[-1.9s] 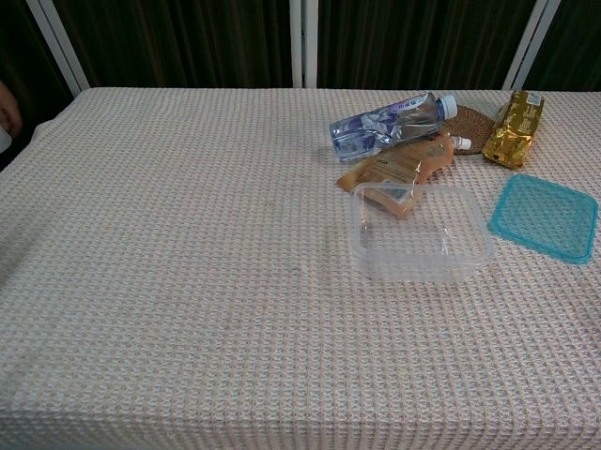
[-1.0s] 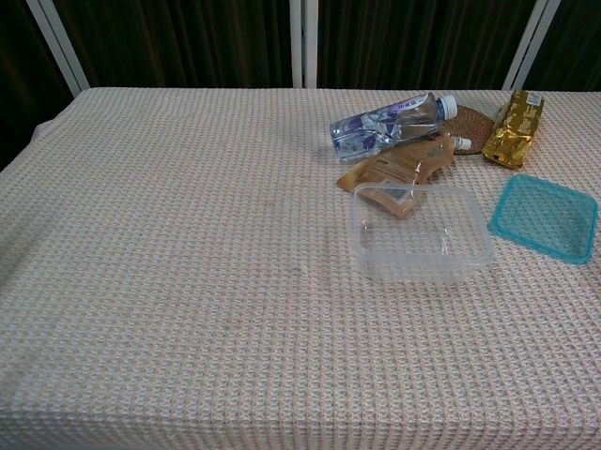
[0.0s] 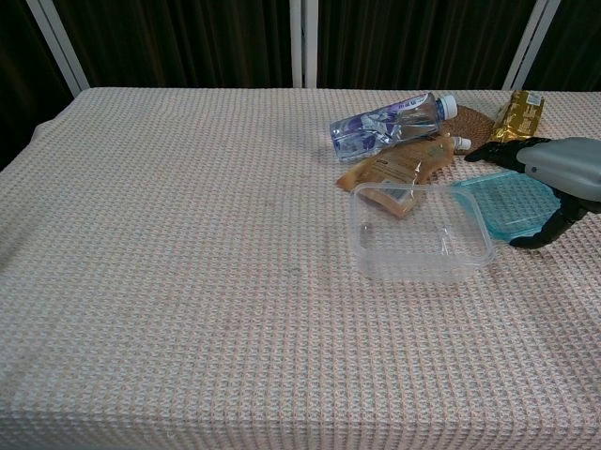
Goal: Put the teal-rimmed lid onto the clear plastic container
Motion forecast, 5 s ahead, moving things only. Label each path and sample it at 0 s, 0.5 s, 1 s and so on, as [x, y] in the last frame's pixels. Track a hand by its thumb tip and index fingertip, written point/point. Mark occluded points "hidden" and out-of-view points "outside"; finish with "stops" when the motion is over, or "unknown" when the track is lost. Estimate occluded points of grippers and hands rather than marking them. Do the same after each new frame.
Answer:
teal-rimmed lid: [512, 203] [514, 202] [514, 203] [519, 201] [530, 179] [532, 239] [491, 247] [474, 203] [438, 169] [366, 204] [359, 218]
clear plastic container: [420, 233] [420, 233] [420, 233] [420, 233] [420, 233] [420, 233] [388, 233] [376, 233] [368, 233] stops
right robot hand: [511, 243]/[466, 158] [525, 231]/[458, 157] [521, 237]/[461, 168] [529, 236]/[470, 165] [546, 218]/[481, 124] [564, 282]/[476, 177] [516, 285]/[433, 192] [503, 246]/[416, 145] [468, 214]/[377, 110] [372, 248]/[307, 148] [357, 261]/[300, 165]

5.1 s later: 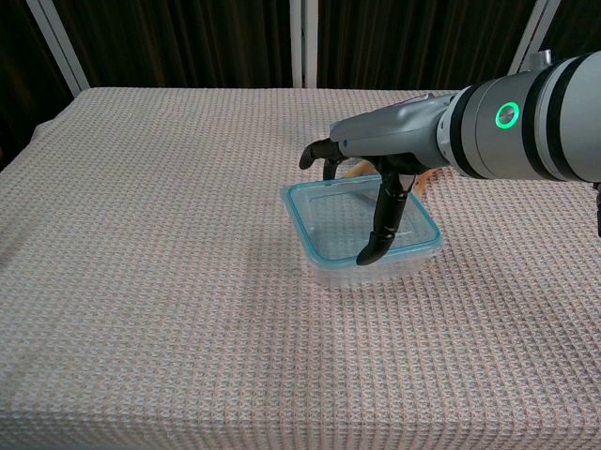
teal-rimmed lid: [361, 219] [375, 221] [373, 221] [373, 223] [370, 227] stops
right robot hand: [358, 262]/[301, 167] [366, 265]/[319, 166] [358, 265]/[321, 166] [357, 266]/[324, 168] [353, 272]/[321, 171] [357, 275]/[322, 174] [359, 283]/[313, 178] [356, 293]/[299, 183] [360, 303]/[302, 192] [369, 300]/[303, 181] [406, 366]/[314, 232]

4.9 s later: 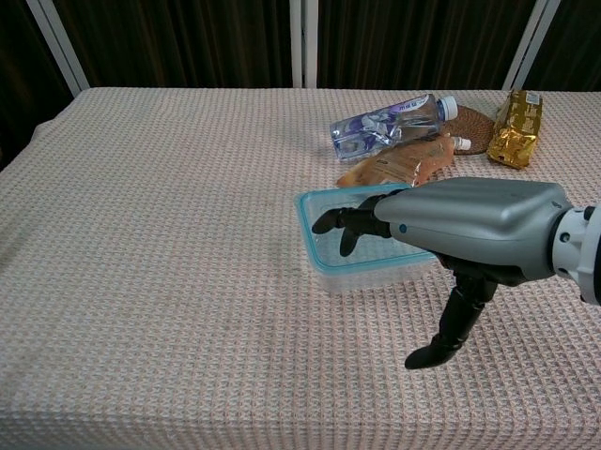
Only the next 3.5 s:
teal-rimmed lid: [370, 226] [364, 228] [369, 223] [369, 223] [368, 217] [360, 231] [357, 224] [356, 220]
clear plastic container: [370, 238] [366, 238] [369, 235] [369, 235] [369, 233] [361, 242] [359, 238] [358, 236]
right robot hand: [407, 366]/[314, 231] [404, 369]/[314, 240] [421, 302]/[344, 171] [414, 270]/[361, 165] [410, 282]/[357, 177] [388, 286]/[321, 169] [363, 301]/[297, 188] [348, 309]/[282, 200]

